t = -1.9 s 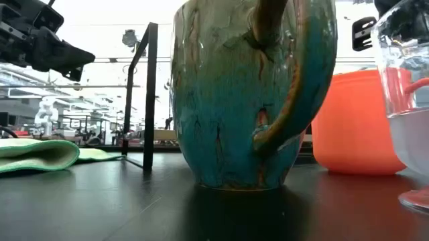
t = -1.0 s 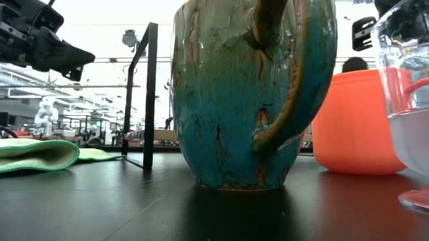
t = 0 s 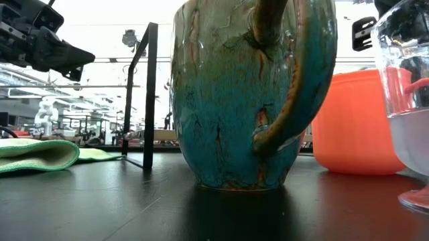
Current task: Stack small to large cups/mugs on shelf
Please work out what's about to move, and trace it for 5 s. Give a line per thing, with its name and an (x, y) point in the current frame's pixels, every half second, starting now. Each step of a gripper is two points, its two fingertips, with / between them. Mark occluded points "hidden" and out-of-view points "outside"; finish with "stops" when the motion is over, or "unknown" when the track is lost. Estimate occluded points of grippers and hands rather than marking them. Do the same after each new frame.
left gripper: (95, 58)/(78, 80) (95, 56)/(78, 79) (95, 9)/(82, 54) (98, 10)/(81, 55) (104, 5)/(86, 49) (131, 0)/(111, 27) (178, 0)/(149, 9) outside outside (238, 3)/(204, 30) (238, 15)/(208, 36)

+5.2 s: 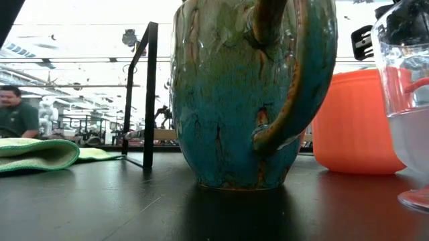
green and teal ceramic mug: (249, 91) (249, 91) (251, 90) (256, 88) (263, 76) (231, 63) (209, 75) (205, 70) (200, 70) (195, 75) (192, 87)
left gripper: (238, 23)/(211, 40) (231, 37)/(218, 42) (229, 41)/(219, 44) (231, 45)/(223, 48) (235, 43)/(227, 46) (212, 36)/(206, 39) (198, 53)/(193, 56) (193, 52)/(188, 55) (187, 51)/(182, 54) (183, 56)/(178, 59) (179, 68)/(174, 71)

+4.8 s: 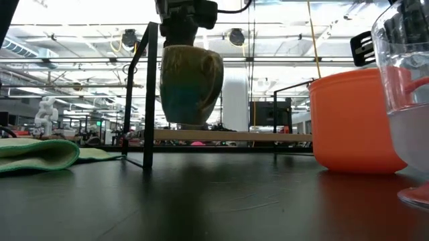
left gripper: (179, 66)/(174, 68) (178, 72)/(174, 74) (180, 72)/(172, 74) (186, 71)/(168, 73) (194, 63)/(167, 57) (199, 59)/(167, 47) outside outside (130, 29)/(95, 51) (120, 66)/(85, 83) (116, 75)/(84, 93)
right gripper: (353, 53)/(392, 42) (353, 53)/(392, 42) (353, 54)/(392, 42) (353, 54)/(392, 42) (353, 54)/(392, 42) (352, 54)/(392, 42) (352, 55)/(392, 42) (351, 55)/(392, 43) (351, 53)/(392, 41) (350, 46)/(391, 39) (344, 42)/(387, 34)

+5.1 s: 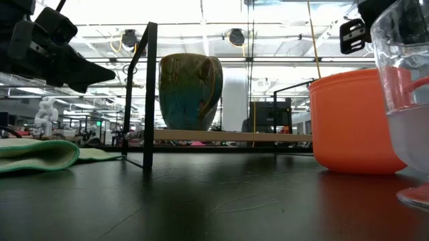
orange plastic mug: (365, 121) (365, 121) (365, 121) (365, 121) (365, 121) (365, 121) (365, 121) (365, 121) (368, 120) (374, 111) (367, 81)
right gripper: (341, 41)/(385, 32) (322, 21)/(373, 5) (304, 21)/(351, 0) (302, 38)/(322, 51) (300, 48)/(319, 72) (297, 67)/(350, 90) (293, 70)/(346, 95) (293, 71)/(335, 96) (299, 76)/(330, 96) (303, 73)/(331, 88) (306, 58)/(330, 63)

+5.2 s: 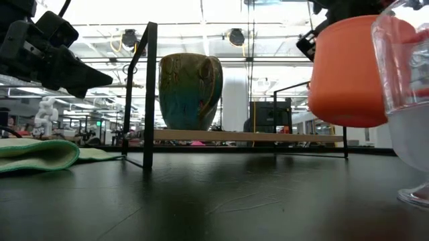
orange plastic mug: (365, 72) (377, 69) (360, 66) (343, 64) (320, 70) (292, 85) (265, 91) (260, 95) (261, 99) (261, 104) (258, 104)
right gripper: (307, 54)/(330, 55) (326, 60)/(345, 57) (322, 56)/(337, 54) (318, 51)/(330, 52) (296, 56)/(306, 59) (272, 68)/(282, 74) (250, 74)/(258, 80) (245, 78)/(253, 85) (244, 81)/(252, 88) (243, 84)/(251, 92) (241, 86)/(250, 92)

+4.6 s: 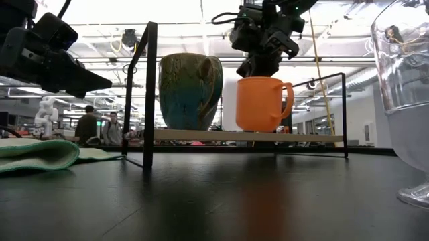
orange plastic mug: (261, 104) (257, 104) (253, 103) (252, 103) (259, 102) (256, 105) stops
right gripper: (243, 85)/(251, 92) (241, 86)/(249, 92) (239, 86)/(247, 92) (238, 87)/(246, 92) (239, 86)/(248, 93) (238, 77)/(248, 93) (238, 67)/(242, 85) (246, 31)/(245, 45) (290, 15)/(301, 7) (309, 18)/(336, 9) (319, 25)/(362, 19)

